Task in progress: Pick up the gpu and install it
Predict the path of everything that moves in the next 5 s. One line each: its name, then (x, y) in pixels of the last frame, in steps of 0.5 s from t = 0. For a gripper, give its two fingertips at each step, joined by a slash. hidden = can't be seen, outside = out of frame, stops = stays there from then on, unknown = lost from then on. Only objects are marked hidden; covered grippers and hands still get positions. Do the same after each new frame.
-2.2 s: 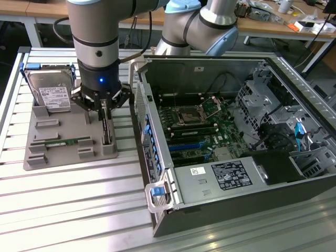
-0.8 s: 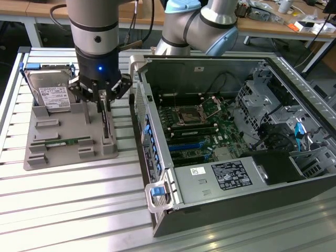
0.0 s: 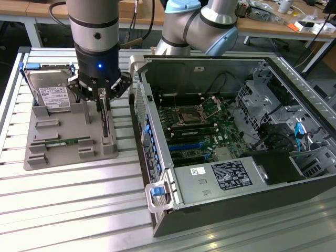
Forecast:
graphics card: (104, 109) (104, 108) (103, 107) (103, 106) (103, 105) (103, 105) (103, 104) stops
gripper: (106, 109)/(99, 110) (106, 108)/(99, 109) (106, 107)/(99, 108) (106, 106)/(99, 107) (106, 105)/(99, 106) (106, 105)/(99, 105) (106, 103)/(98, 104) stops

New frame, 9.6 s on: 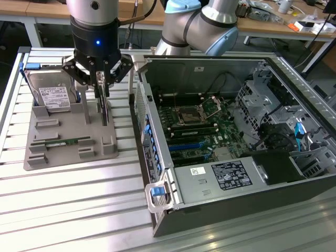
graphics card: (103, 95) (103, 94) (103, 93) (102, 92) (102, 91) (102, 91) (102, 90) stops
gripper: (105, 95)/(98, 96) (105, 94)/(97, 95) (105, 92)/(97, 93) (105, 92)/(97, 92) (105, 92)/(97, 92) (105, 91)/(97, 91) (105, 90)/(97, 91) stops

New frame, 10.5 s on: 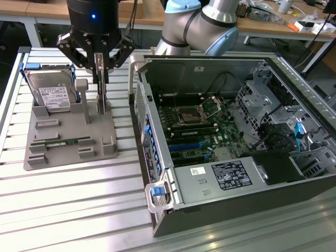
graphics card: (100, 81) (100, 80) (100, 79) (100, 78) (100, 77) (100, 76) (100, 74) (100, 73) (100, 70) (99, 68) (99, 65)
gripper: (105, 81)/(96, 81) (105, 81)/(96, 81) (105, 80)/(96, 80) (105, 79)/(96, 79) (104, 78)/(96, 78) (104, 77)/(96, 77) (104, 75)/(96, 75) (104, 73)/(96, 73) (104, 70)/(95, 70) (104, 68)/(95, 68) (104, 67)/(95, 67)

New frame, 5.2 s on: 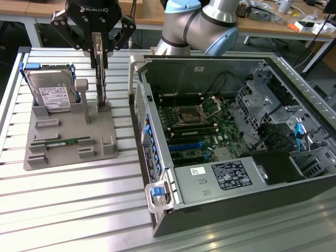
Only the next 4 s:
graphics card: (99, 65) (99, 61) (98, 58) (98, 55) (98, 54) (102, 54) (106, 54) (110, 54) (118, 54)
gripper: (104, 66)/(95, 66) (103, 62)/(94, 62) (103, 59)/(94, 59) (103, 56)/(94, 56) (103, 55)/(94, 55) (105, 55)/(96, 55) (111, 55)/(102, 55) (115, 55)/(106, 55) (123, 56)/(115, 55)

